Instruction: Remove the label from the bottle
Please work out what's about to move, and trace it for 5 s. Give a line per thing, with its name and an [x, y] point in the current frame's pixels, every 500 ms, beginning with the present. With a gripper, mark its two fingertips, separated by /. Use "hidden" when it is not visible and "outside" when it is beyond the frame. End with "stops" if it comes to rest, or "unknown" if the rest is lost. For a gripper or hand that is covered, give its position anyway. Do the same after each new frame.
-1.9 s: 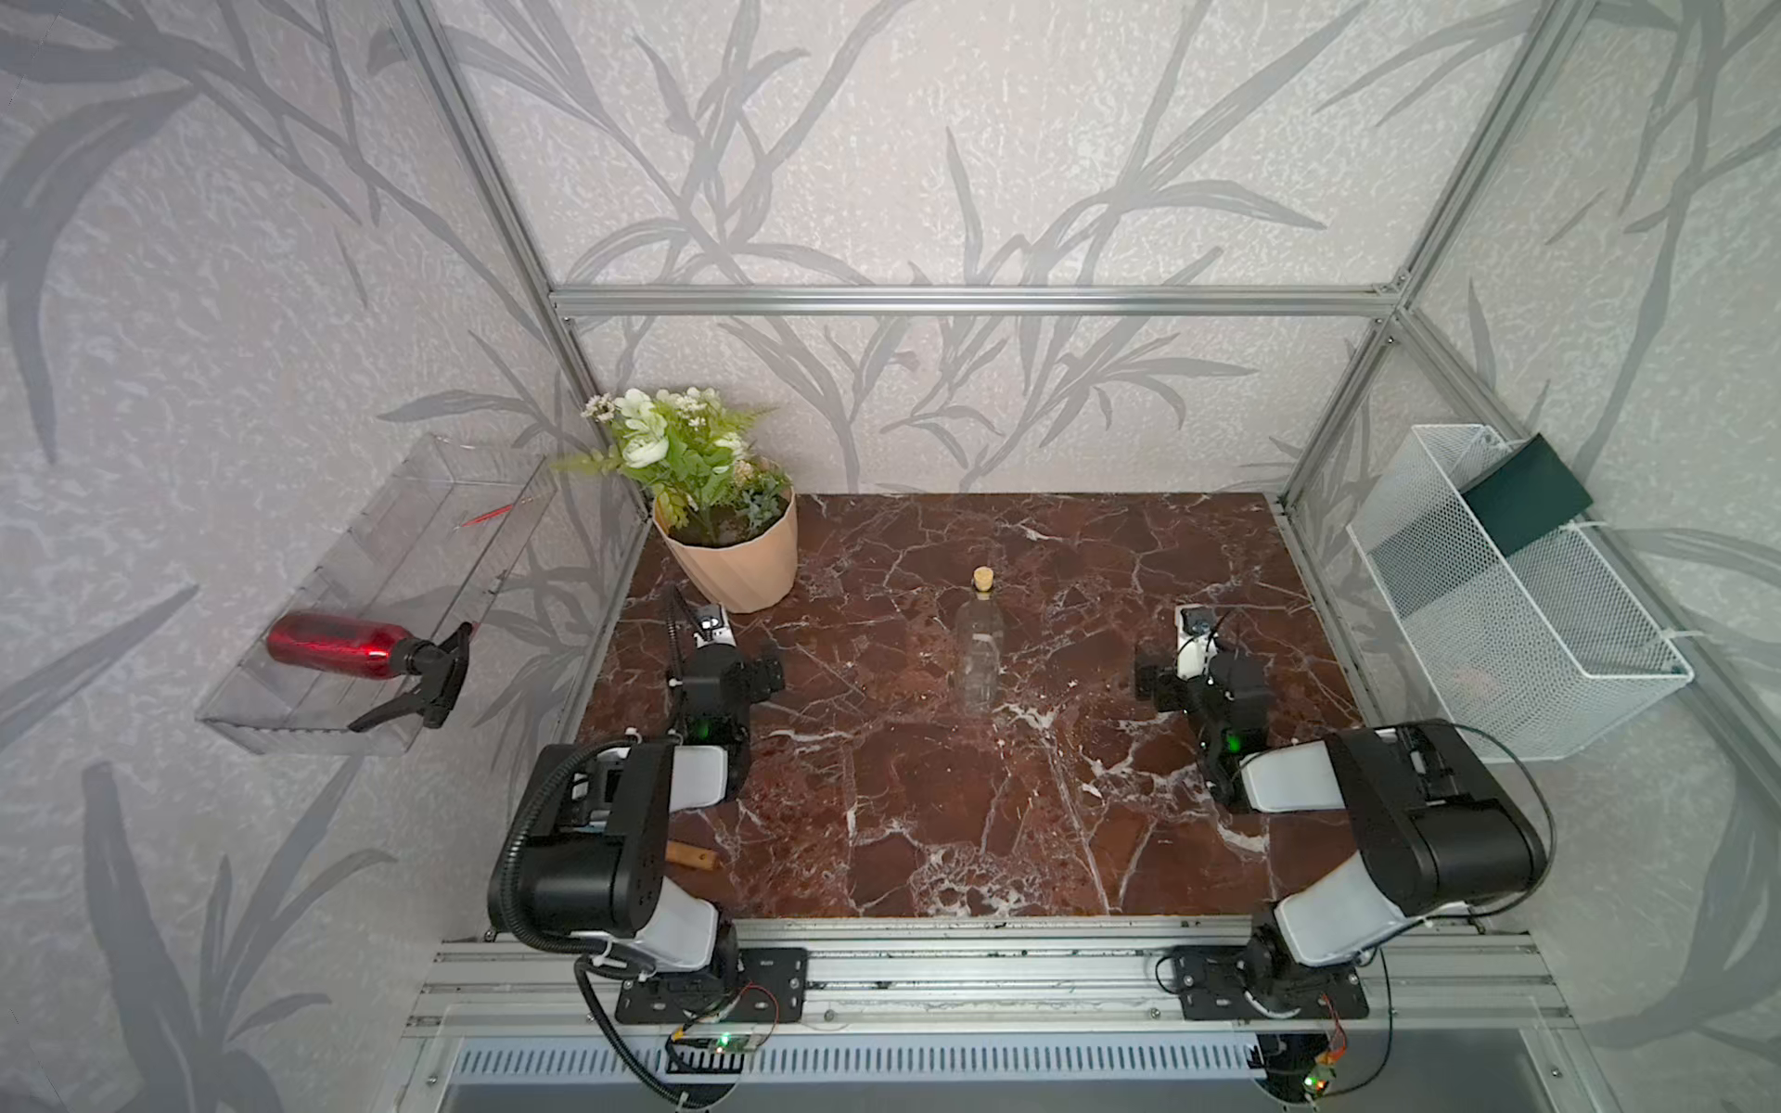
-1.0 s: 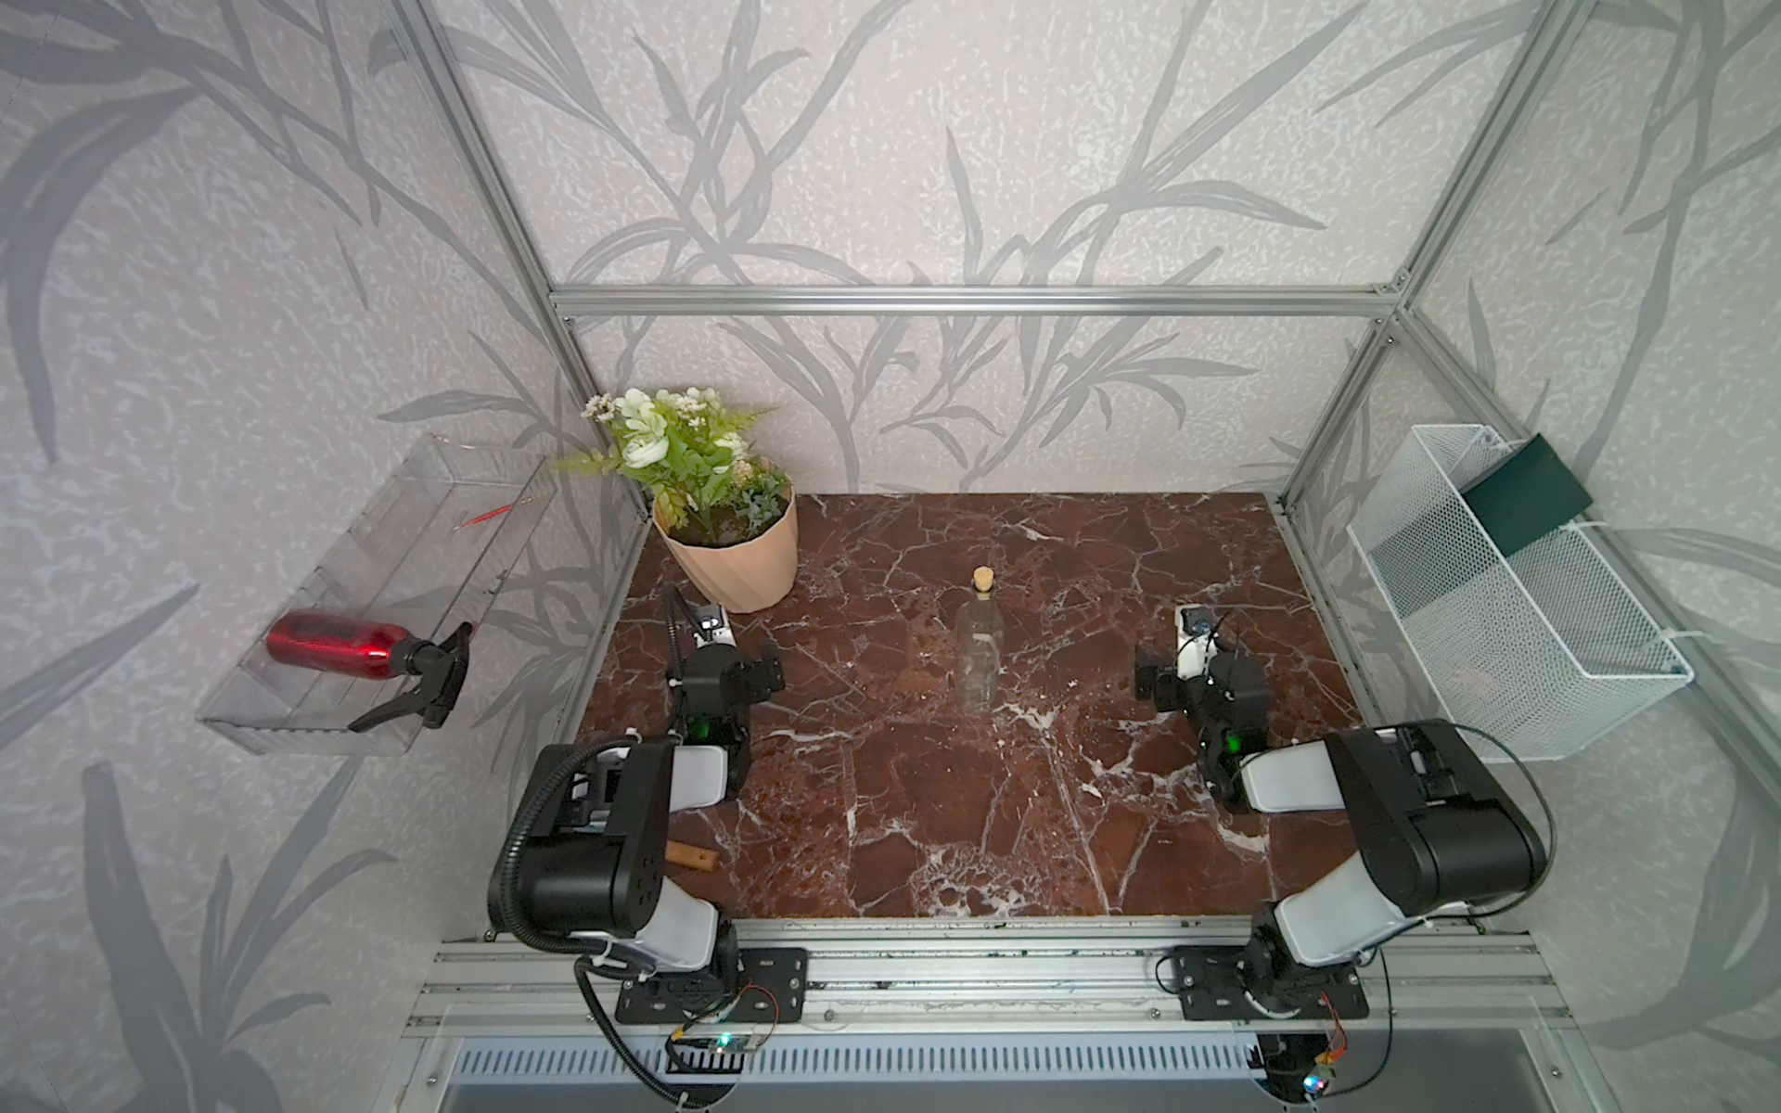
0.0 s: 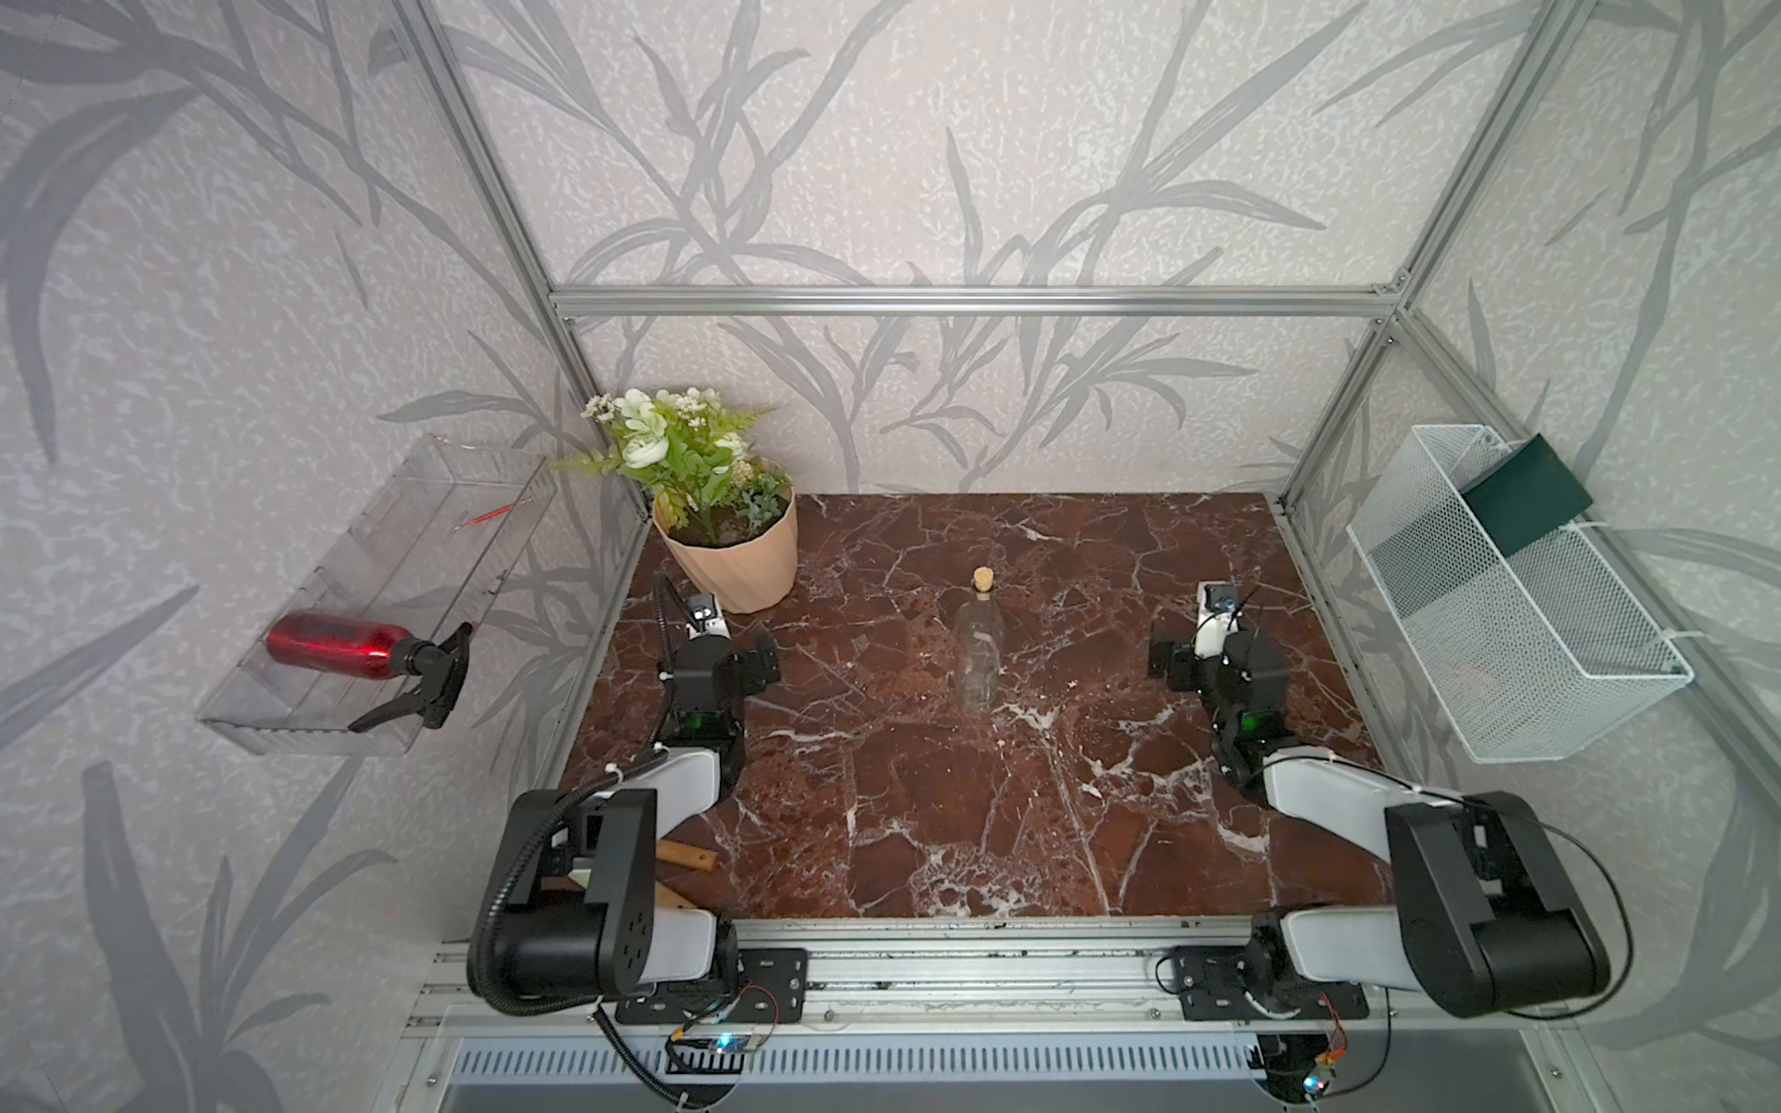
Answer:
robot's left gripper: [688, 644]/[758, 631] [682, 624]/[757, 614] [734, 597]/[809, 605] [845, 584]/[911, 620] [855, 583]/[921, 618] [827, 588]/[898, 608] [825, 591]/[896, 609] [825, 590]/[896, 608] [826, 588]/[897, 606] [833, 592]/[903, 610] [842, 586]/[910, 606]
robot's right gripper: [1156, 625]/[1227, 623] [1158, 616]/[1228, 628] [1126, 641]/[1193, 645] [1055, 657]/[1115, 638] [1019, 641]/[1074, 608] [957, 617]/[1011, 576] [950, 592]/[990, 563] [950, 591]/[979, 569] [957, 586]/[973, 574] [959, 593]/[976, 581] [971, 611]/[988, 599]

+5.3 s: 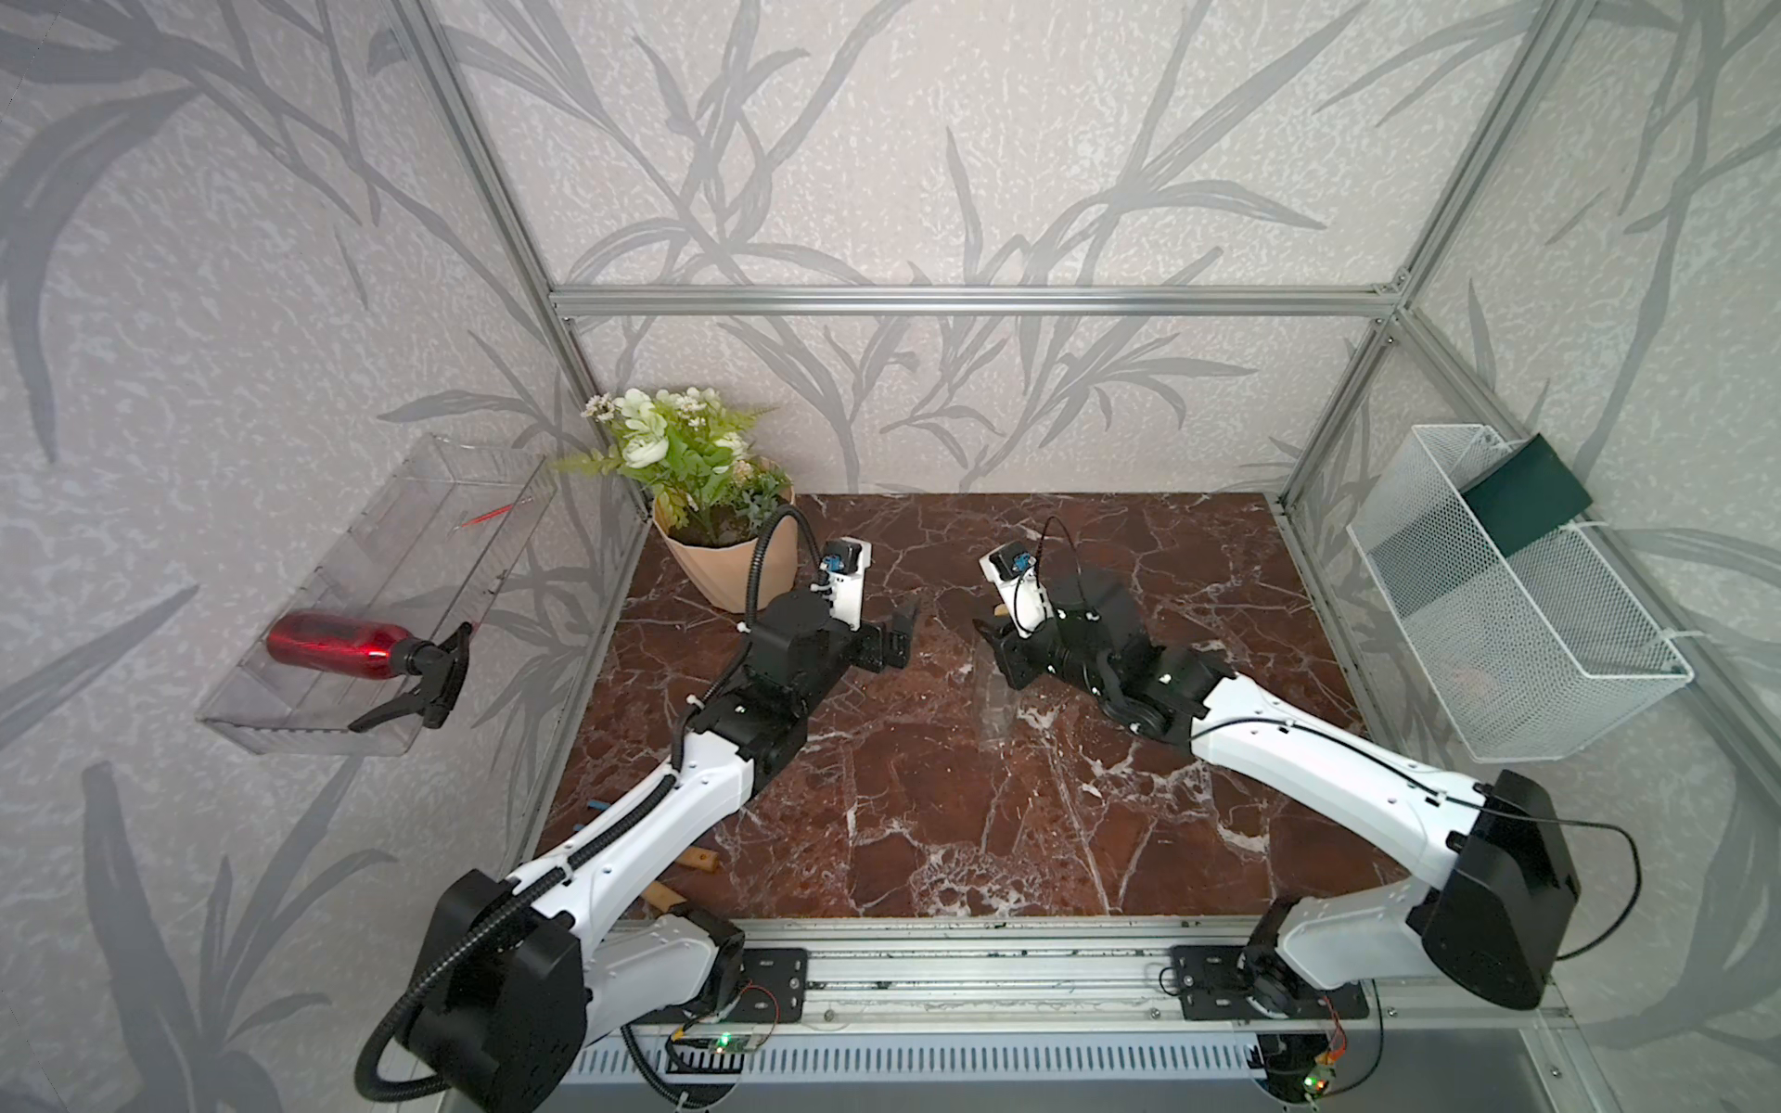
robot's left gripper: [850, 579]/[918, 601] [858, 581]/[925, 604] [865, 566]/[933, 596] [911, 568]/[971, 616] [956, 591]/[1009, 643] [965, 585]/[1018, 638] [983, 590]/[1034, 640] [997, 595]/[1033, 628] [1008, 602]/[1023, 616] [997, 597]/[1011, 609] [975, 564]/[984, 573]
robot's right gripper: [975, 623]/[992, 610] [957, 644]/[1007, 608] [969, 641]/[1031, 599] [1054, 612]/[1125, 590] [1082, 619]/[1150, 610] [1078, 621]/[1144, 612] [1077, 621]/[1143, 612] [1078, 620]/[1142, 612] [1078, 617]/[1141, 609] [1072, 618]/[1132, 607] [1064, 625]/[1120, 611]

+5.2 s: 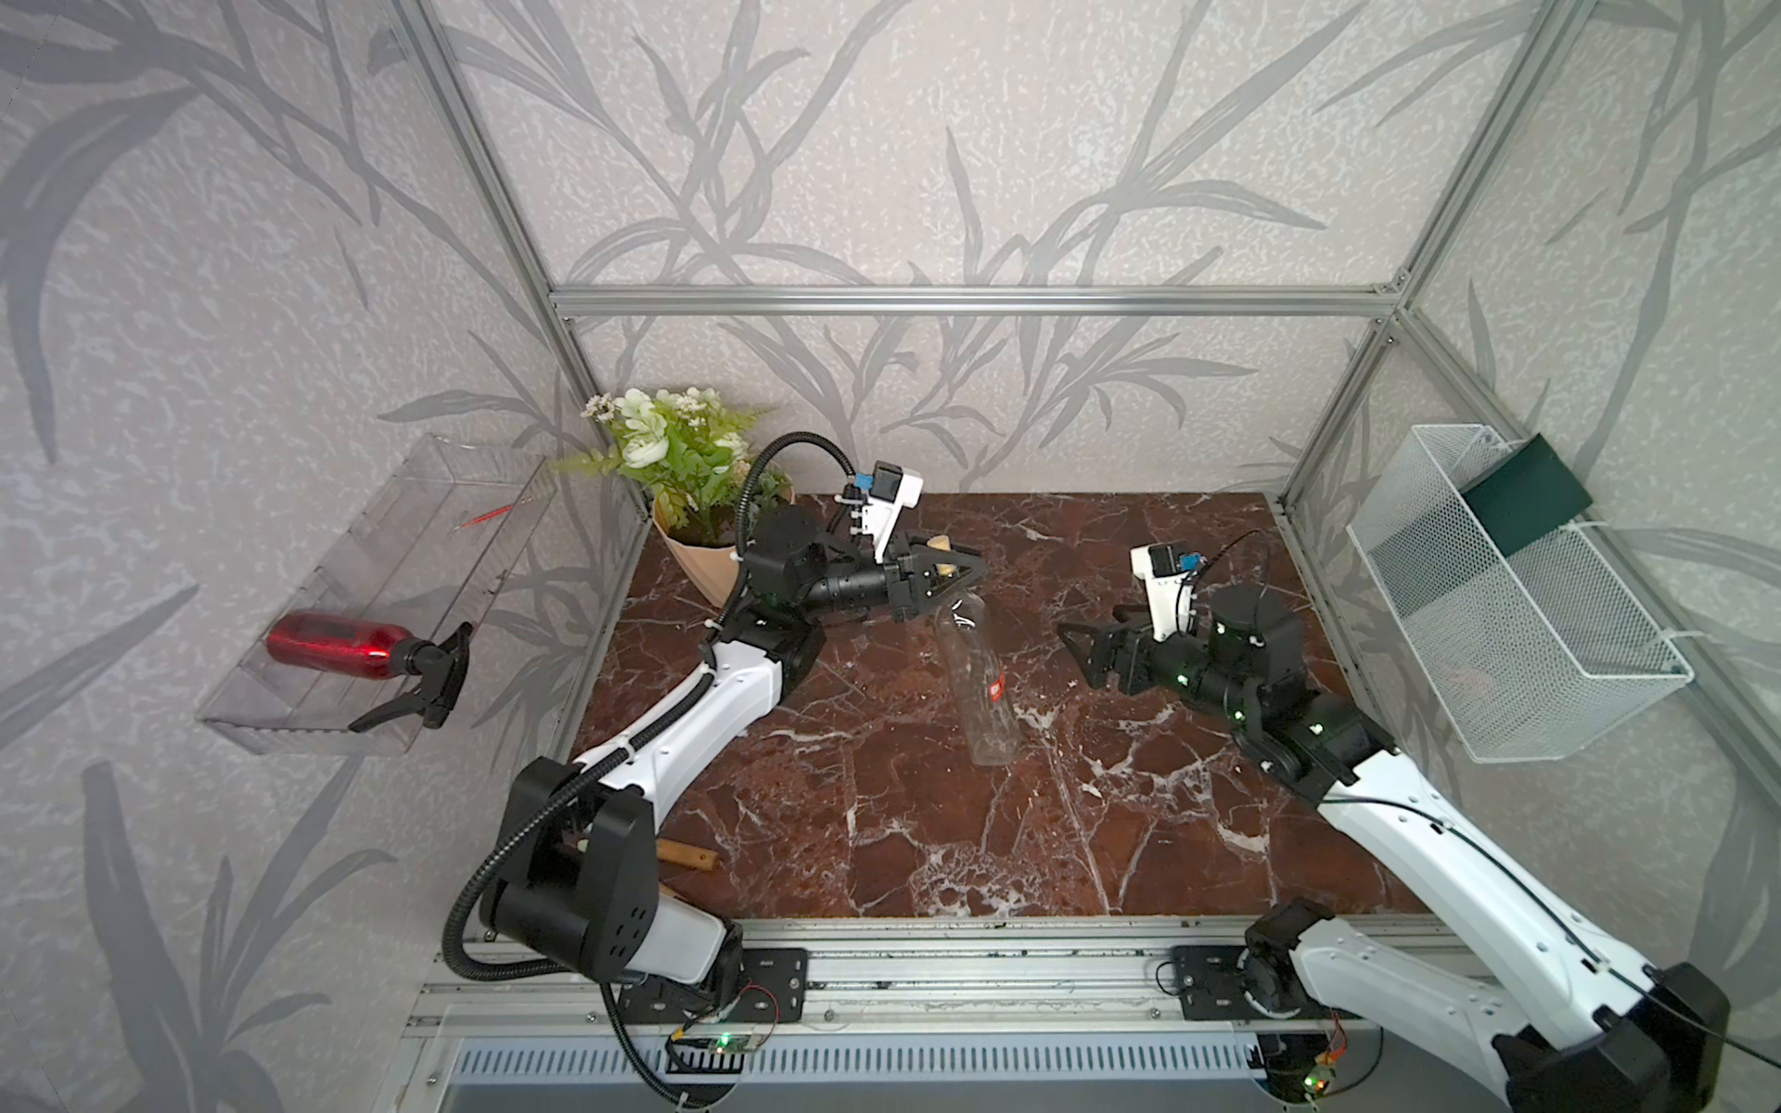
robot's left gripper: [979, 556]/[984, 566] [981, 549]/[982, 558] [979, 550]/[989, 556] [942, 551]/[960, 553] [923, 548]/[943, 549] [926, 553]/[945, 553] stops
robot's right gripper: [1060, 627]/[1113, 610] [1049, 629]/[1097, 607] [1060, 625]/[1070, 620] [1026, 655]/[1039, 646] [998, 675]/[1013, 660] [990, 665]/[1006, 649] [980, 666]/[996, 649] [979, 661]/[991, 649] [981, 658]/[988, 651] [987, 651]/[989, 649] [993, 645]/[995, 643]

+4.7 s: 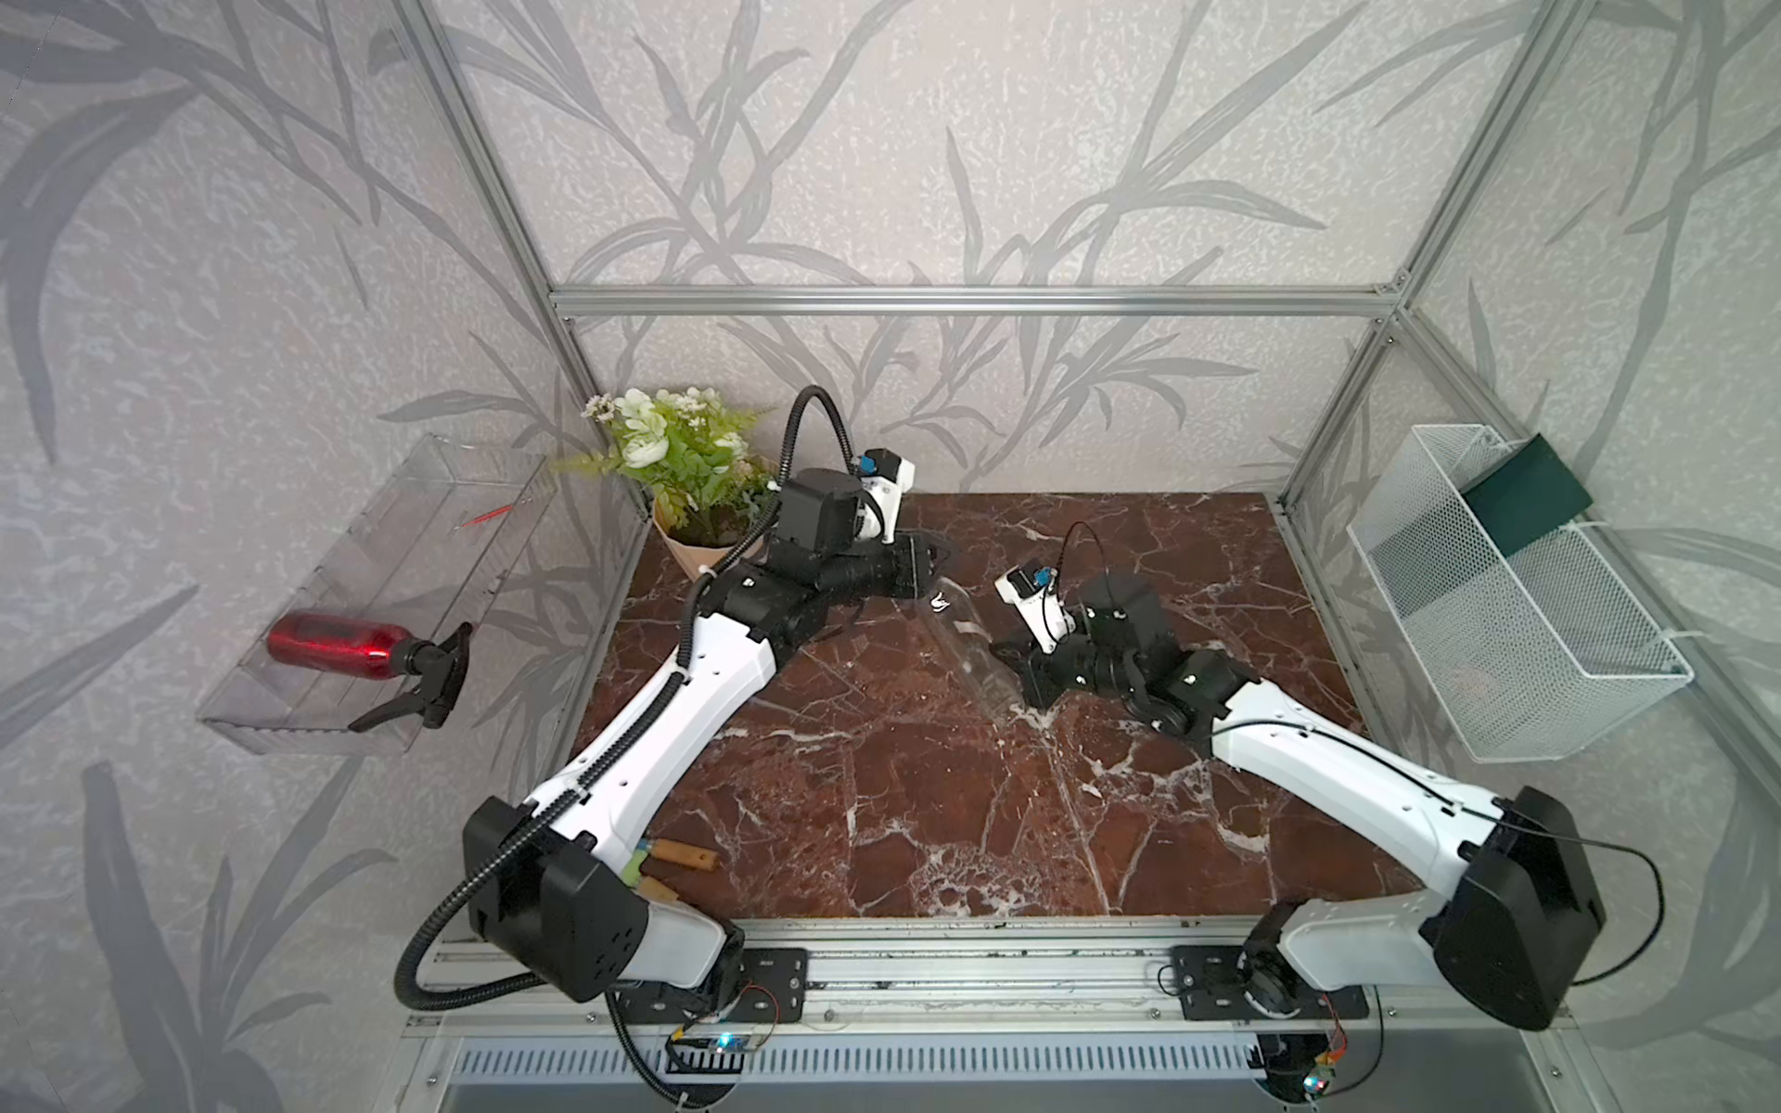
clear glass bottle with cork: [966, 640] [966, 637] [963, 636] [954, 643] [954, 659] [968, 682] stops
robot's left gripper: [941, 551]/[958, 552] [940, 553]/[956, 554] [942, 557]/[957, 562] [938, 577]/[954, 583] [964, 595]/[981, 605] [982, 630]/[998, 643] [979, 621]/[996, 633] [984, 623]/[1001, 636] [988, 626]/[1004, 640] [1004, 615]/[1019, 629] [991, 625]/[1007, 639]
robot's right gripper: [989, 649]/[991, 647] [995, 643]/[996, 641] [996, 642]/[998, 640] [973, 662]/[974, 660] [972, 679]/[974, 677] [981, 680]/[983, 679] [992, 699]/[1016, 681] [1009, 735]/[1027, 716] [988, 728]/[1002, 708] stops

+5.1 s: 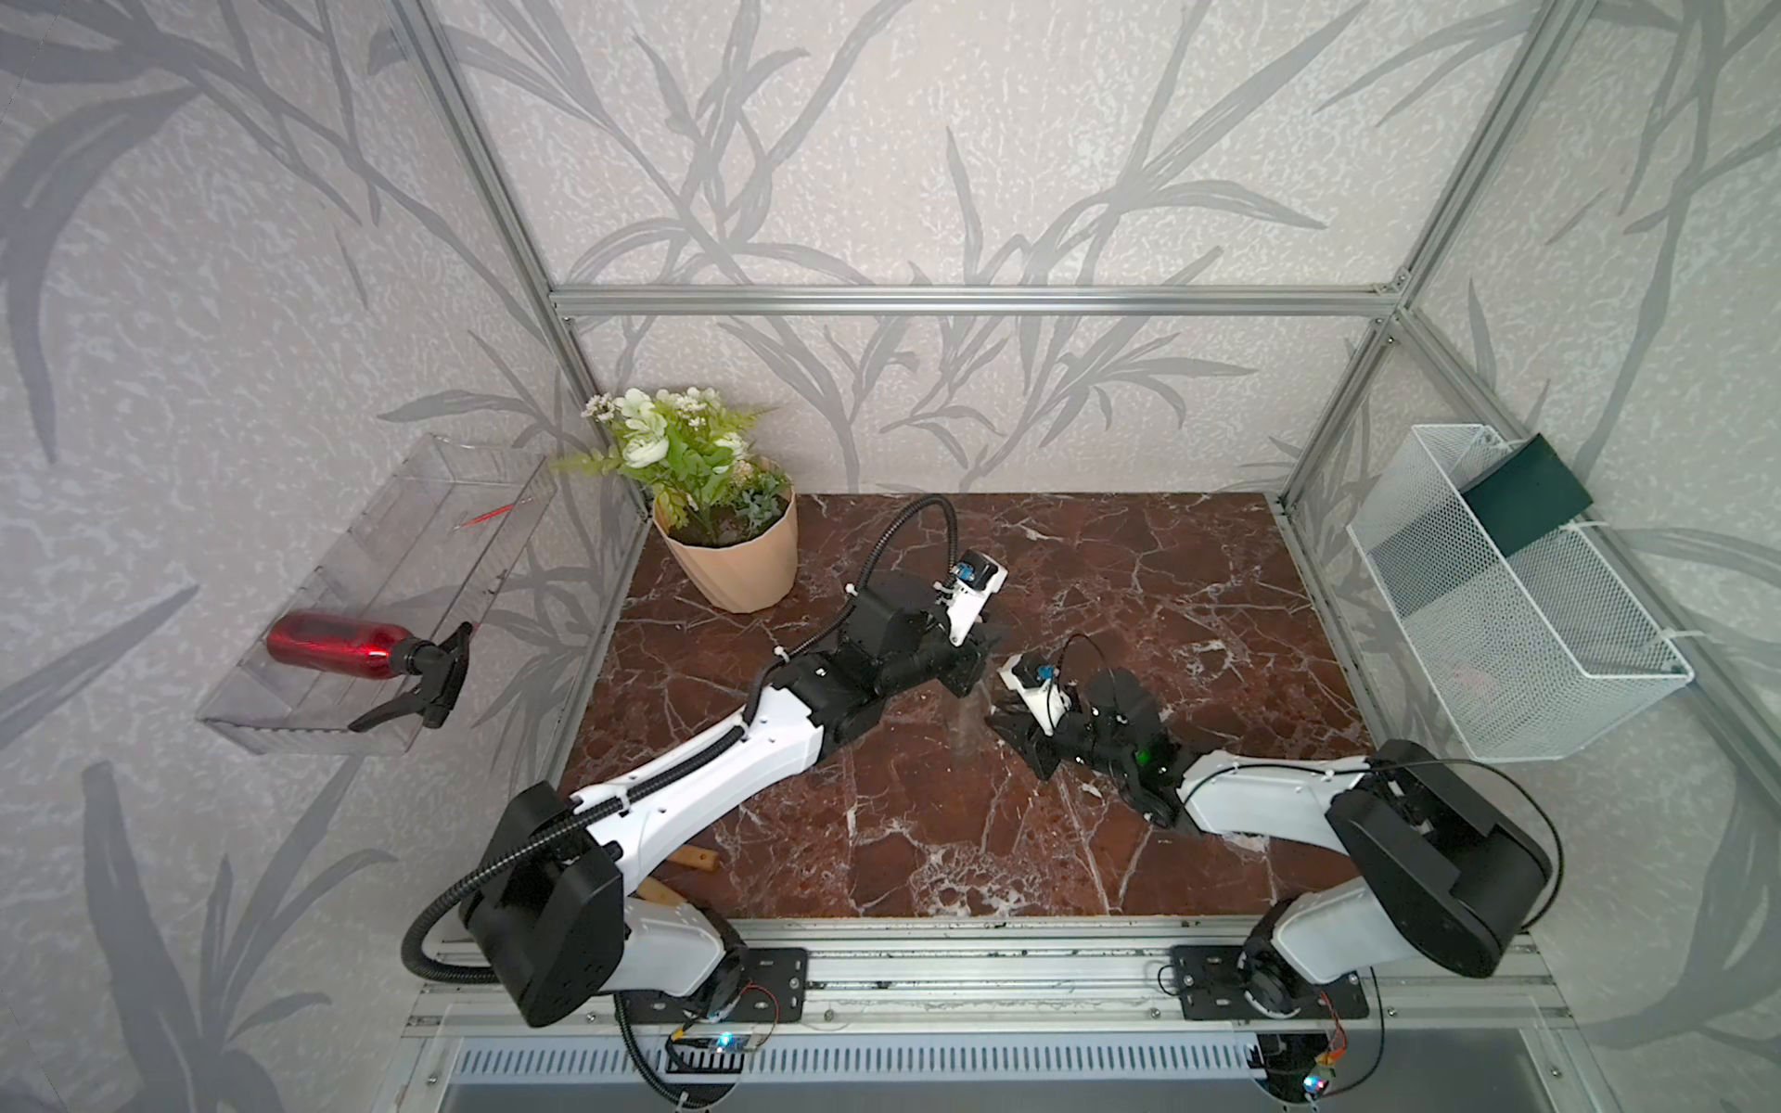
robot's right gripper: [986, 720]/[997, 704] [986, 717]/[993, 707] [988, 713]/[995, 704] [992, 706]/[993, 705] [996, 700]/[998, 699] [1006, 679]/[1011, 675] [1004, 721]/[1017, 704] [991, 715]/[1003, 699] stops

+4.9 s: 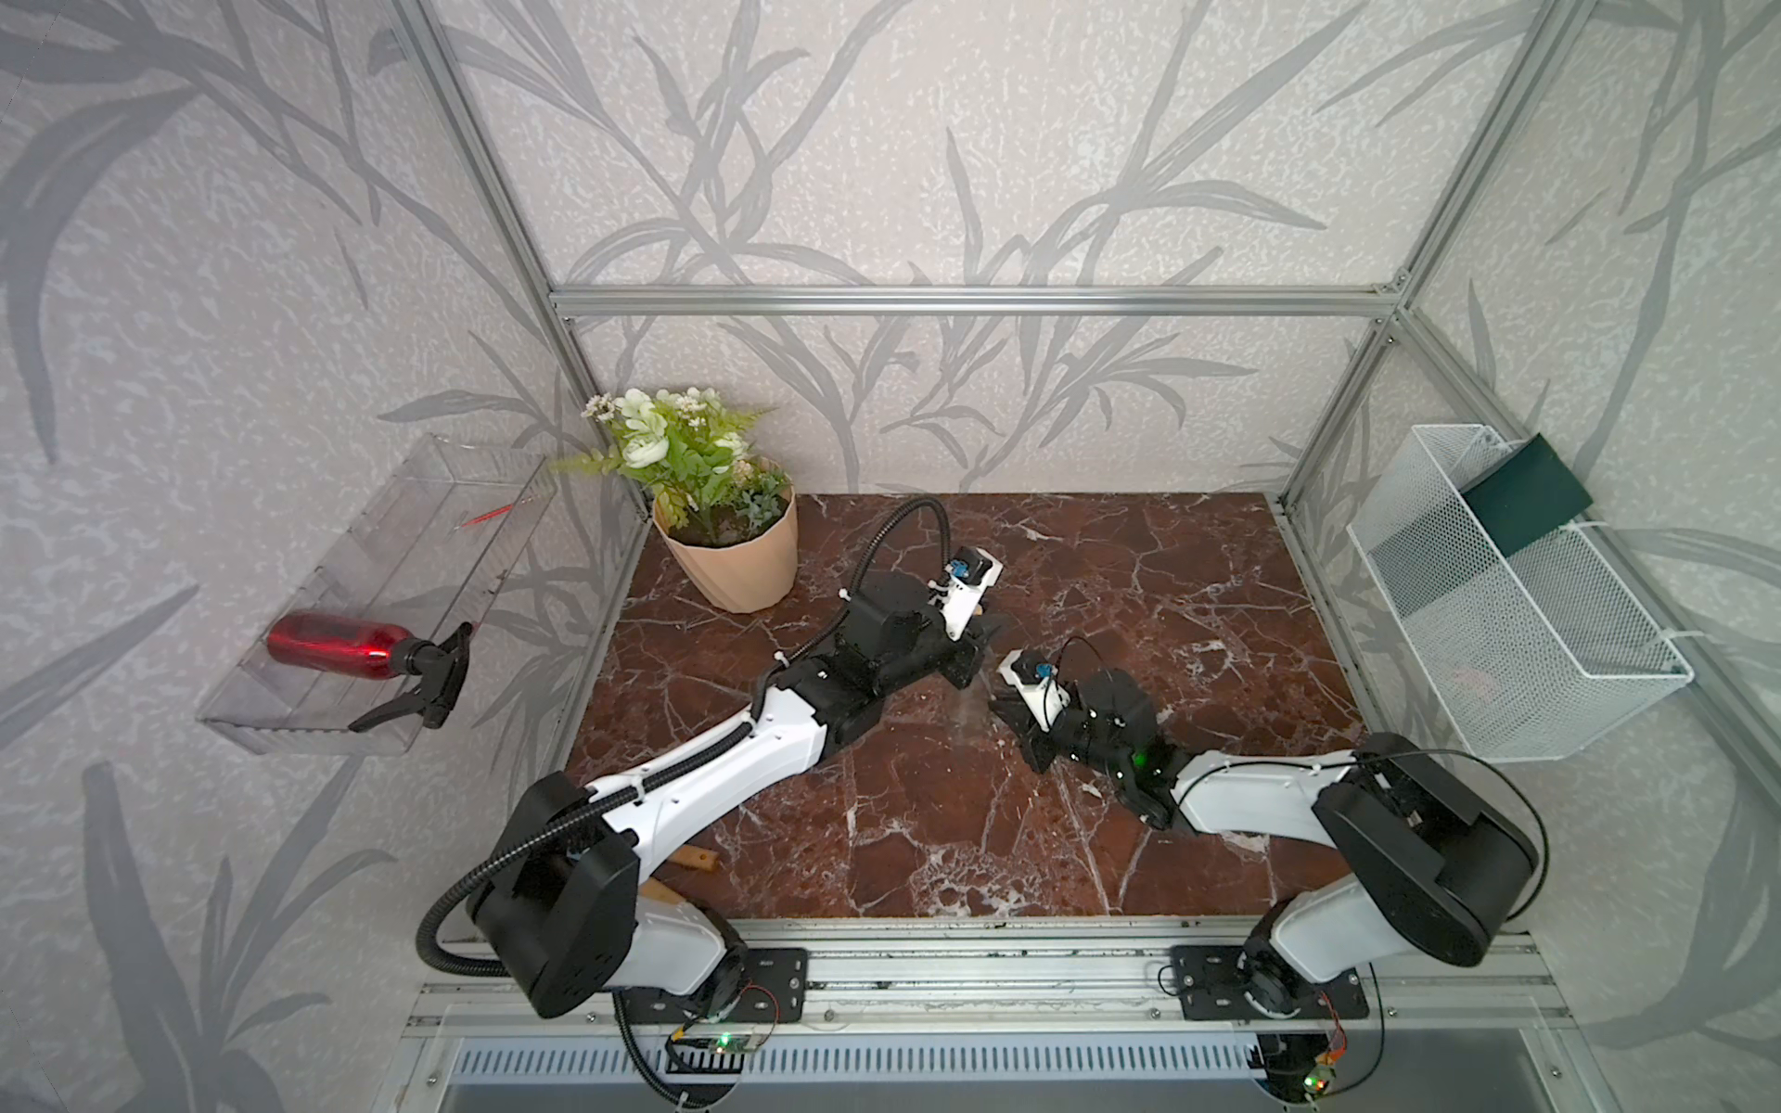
robot's right gripper: [988, 705]/[993, 699] [991, 702]/[992, 700] [1000, 690]/[1001, 688] [1001, 679]/[1010, 671] [996, 722]/[1010, 706] [985, 705]/[997, 691] [987, 704]/[993, 697] [991, 700]/[992, 698] [992, 692]/[993, 690] [992, 665]/[994, 663] [995, 693]/[1020, 669]

